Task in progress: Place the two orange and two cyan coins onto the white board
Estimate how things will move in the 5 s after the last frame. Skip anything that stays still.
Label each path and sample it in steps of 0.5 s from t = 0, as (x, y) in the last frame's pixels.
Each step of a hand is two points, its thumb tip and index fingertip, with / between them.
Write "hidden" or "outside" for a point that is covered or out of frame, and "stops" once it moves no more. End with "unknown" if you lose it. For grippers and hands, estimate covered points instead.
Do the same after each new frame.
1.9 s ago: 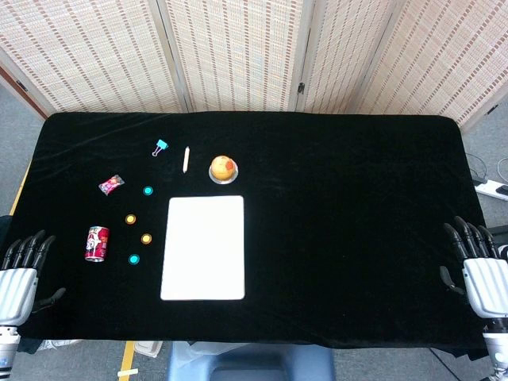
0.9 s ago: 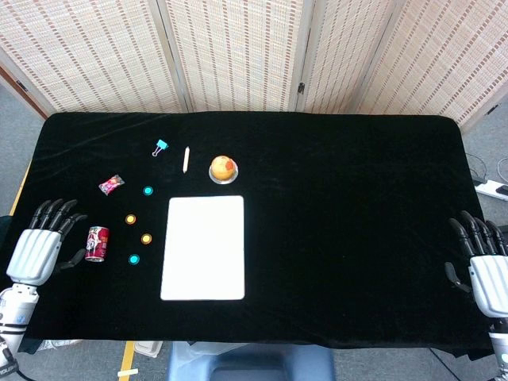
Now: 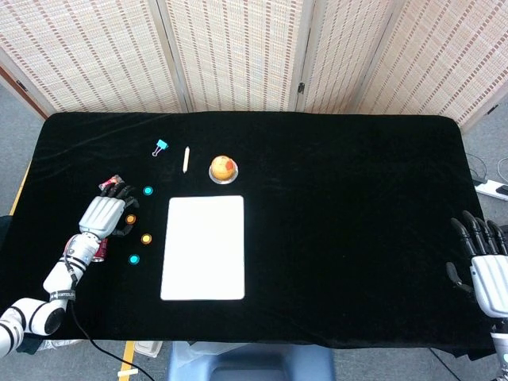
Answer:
orange coin: (130, 219) (130, 219) (130, 219) (130, 219) (136, 216) (166, 219) (183, 224) stops
left robot hand: (132, 225)/(137, 206) (133, 228)/(139, 212) (131, 226)/(133, 214) (131, 224)/(133, 214) (137, 223)/(139, 212) (165, 225)/(170, 214) (177, 235)/(188, 214) (162, 243)/(171, 227) (150, 246)/(157, 232) (147, 246)/(152, 233) (148, 244)/(152, 233)

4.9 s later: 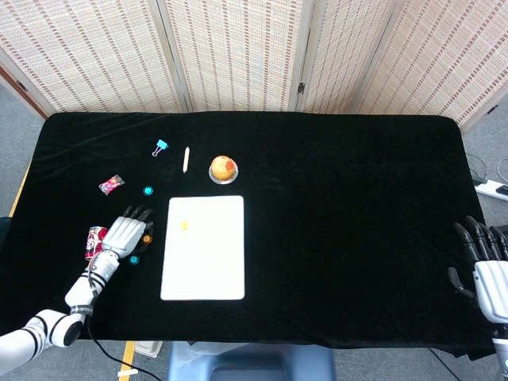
orange coin: (147, 239) (153, 233) (182, 225) (199, 224) (207, 225) stops
left robot hand: (147, 245)/(151, 234) (153, 240)/(157, 229) (182, 232)/(188, 220) (199, 231)/(205, 220) (207, 232)/(216, 215) (184, 212)/(191, 198) (158, 201)/(162, 187) (150, 199)/(153, 185) (149, 201)/(152, 187) (146, 201)/(148, 189) (143, 205)/(145, 193)
right robot hand: (451, 268)/(456, 224) (452, 268)/(456, 224) (455, 268)/(461, 223) (458, 268)/(464, 224) (460, 268)/(467, 223) (456, 268)/(462, 224) stops

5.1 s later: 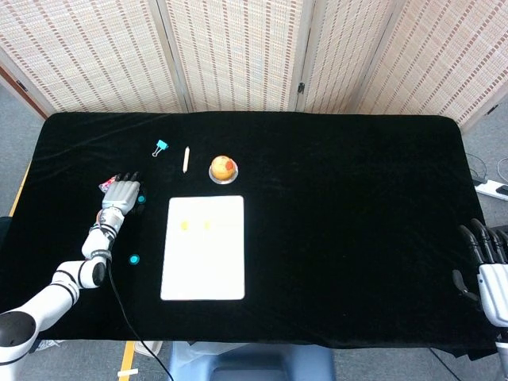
cyan coin: (141, 199) (141, 199) (141, 199) (142, 199) (148, 200) (163, 220) (178, 244) (183, 258) (187, 261) stops
left robot hand: (143, 206)/(144, 194) (139, 206)/(141, 193) (141, 206)/(143, 194) (142, 205)/(144, 194) (147, 206)/(150, 196) (162, 227)/(168, 216) (175, 251)/(184, 240) (180, 264)/(190, 253) (181, 266)/(195, 248) (150, 262)/(160, 247) (133, 266)/(141, 252)
right robot hand: (455, 271)/(460, 226) (455, 271)/(460, 227) (456, 272)/(463, 228) (456, 271)/(461, 227) (453, 271)/(459, 226) (451, 272)/(457, 228) (452, 274)/(457, 229) (452, 275)/(458, 230) (452, 275)/(459, 230) (448, 275)/(453, 231) (446, 275)/(450, 230)

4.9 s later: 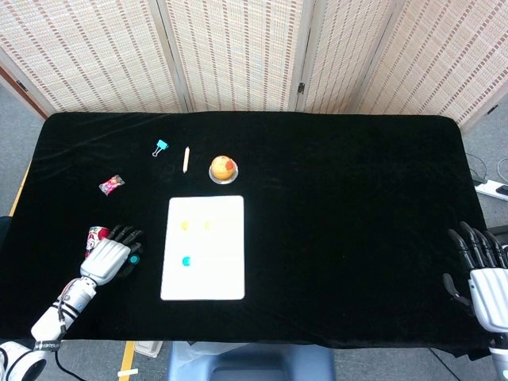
cyan coin: (134, 259) (134, 259) (134, 259) (134, 259) (135, 258) (163, 255) (193, 257) (207, 261) stops
left robot hand: (133, 266)/(141, 252) (133, 266)/(140, 253) (133, 266)/(140, 253) (133, 265)/(139, 253) (134, 265)/(140, 253) (162, 262)/(170, 250) (190, 264)/(200, 254) (203, 268)/(213, 258) (204, 266)/(217, 250) (186, 254)/(201, 229) (122, 221)/(129, 190)
right robot hand: (445, 275)/(449, 230) (447, 276)/(452, 232) (448, 277)/(454, 233) (448, 277)/(454, 233) (449, 278)/(454, 233) (452, 277)/(457, 233) (453, 277)/(459, 233) (455, 278)/(461, 234) (457, 278)/(464, 234) (460, 277)/(467, 232) (464, 274)/(470, 229)

